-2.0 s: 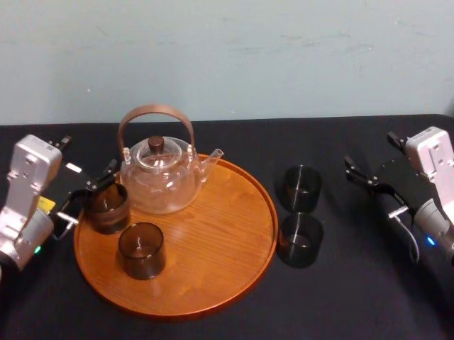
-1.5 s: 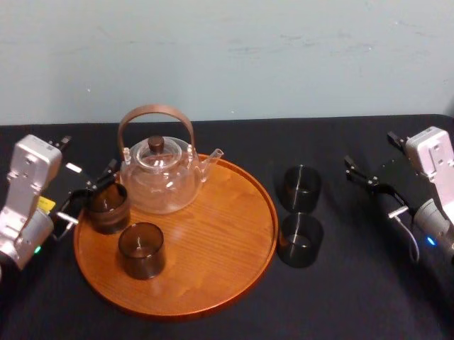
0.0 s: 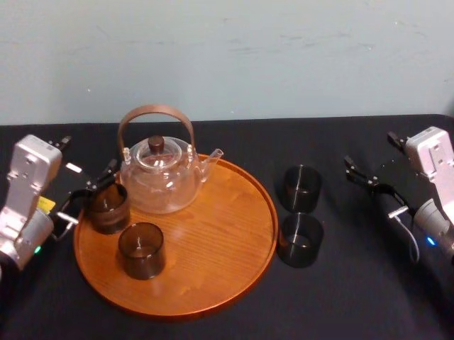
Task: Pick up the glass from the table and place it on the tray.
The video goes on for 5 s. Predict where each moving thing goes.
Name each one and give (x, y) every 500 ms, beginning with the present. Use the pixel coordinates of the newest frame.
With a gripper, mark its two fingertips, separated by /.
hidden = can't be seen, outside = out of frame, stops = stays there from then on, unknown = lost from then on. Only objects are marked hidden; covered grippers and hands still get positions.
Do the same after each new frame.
robot's right gripper: (349, 156)/(389, 135) (352, 153)/(392, 133) (356, 162)/(395, 142) (350, 196)/(384, 171) (344, 231)/(371, 198) (332, 250)/(355, 214) (319, 250)/(341, 215) (309, 248)/(331, 215) (303, 240)/(326, 211) (297, 240)/(319, 210) (293, 239)/(315, 209)

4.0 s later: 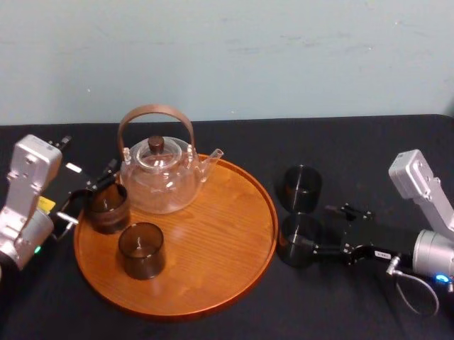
smoky glass cup: (300, 239) (300, 239) (300, 239) (300, 239) (300, 239) (300, 238) (301, 237) (301, 237) (306, 228) (291, 217) (277, 205)
robot's right gripper: (303, 240)/(326, 211) (297, 240)/(319, 210) (293, 239)/(315, 209) (290, 240)/(312, 210) (287, 242)/(309, 212) (287, 243)/(309, 213) (287, 242)/(308, 214) (288, 241)/(307, 214) (292, 234)/(311, 206) (295, 216)/(313, 185) (266, 213)/(282, 178)

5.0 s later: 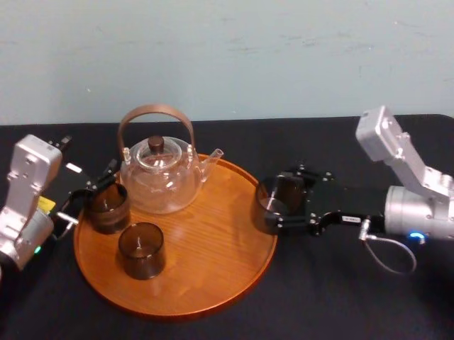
smoky glass cup: (277, 205) (251, 220) (229, 233) (224, 244) (224, 246) stops
robot's right gripper: (266, 213)/(282, 178) (228, 224)/(242, 188) (217, 243)/(230, 207) (212, 253)/(225, 218) (212, 255)/(226, 221) (212, 257)/(227, 220) (212, 257)/(227, 220) (222, 259)/(236, 221) (251, 257)/(266, 218) (287, 235)/(307, 200) (310, 209)/(336, 184)

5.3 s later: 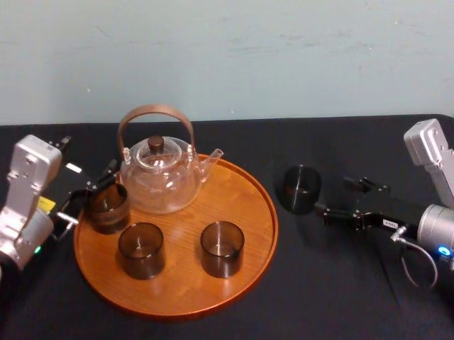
smoky glass cup: (301, 189) (301, 189) (300, 189) (300, 188) (299, 187) (299, 187) (299, 187) (299, 187) (305, 178) (304, 163) (280, 161)
robot's right gripper: (316, 204)/(344, 182) (318, 201)/(346, 182) (307, 196)/(335, 178) (297, 196)/(325, 176) (290, 194)/(317, 173) (286, 190)/(313, 169) (286, 189)/(313, 169) (287, 188)/(312, 170) (290, 184)/(315, 166) (298, 161)/(323, 141) (266, 165)/(288, 140)

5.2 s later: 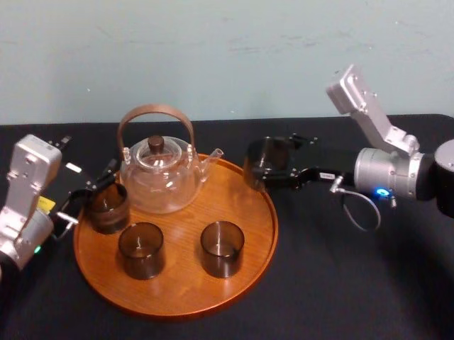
smoky glass cup: (266, 164) (250, 174) (244, 185) (240, 193) stops
robot's right gripper: (254, 168)/(274, 142) (236, 179)/(255, 152) (231, 190)/(249, 165) (228, 197)/(246, 172) (228, 200)/(246, 176) (228, 201)/(247, 177) (228, 204)/(249, 177) (232, 202)/(253, 176) (257, 204)/(278, 177) (286, 184)/(310, 158) (322, 154)/(357, 135)

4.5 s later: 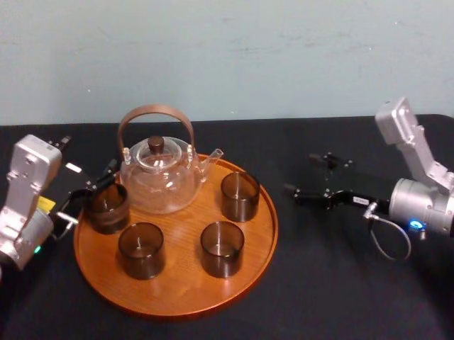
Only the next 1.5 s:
robot's right gripper: (286, 184)/(310, 158) (322, 154)/(357, 135) (331, 168)/(367, 153) (329, 173)/(365, 158)

